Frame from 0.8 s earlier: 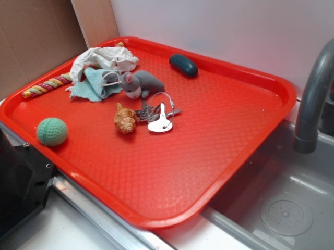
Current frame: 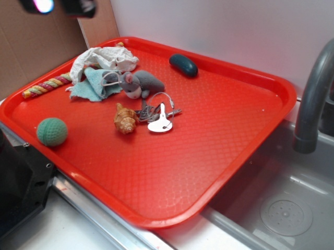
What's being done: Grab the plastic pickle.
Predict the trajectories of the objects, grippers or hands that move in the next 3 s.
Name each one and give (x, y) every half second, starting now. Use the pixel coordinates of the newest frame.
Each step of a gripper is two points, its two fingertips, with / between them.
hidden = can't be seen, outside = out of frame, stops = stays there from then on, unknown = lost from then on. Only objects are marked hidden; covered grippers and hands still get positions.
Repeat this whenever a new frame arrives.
dark green plastic pickle: (184, 65) (184, 65) (184, 65) (184, 65) (182, 65) (173, 68) (148, 51)
robot's right gripper: (55, 11)/(90, 12) (96, 12)/(138, 9) (110, 16)/(150, 13) (146, 44)/(182, 43) (162, 54)/(197, 54) (164, 68)/(197, 69) (143, 57)/(168, 55)

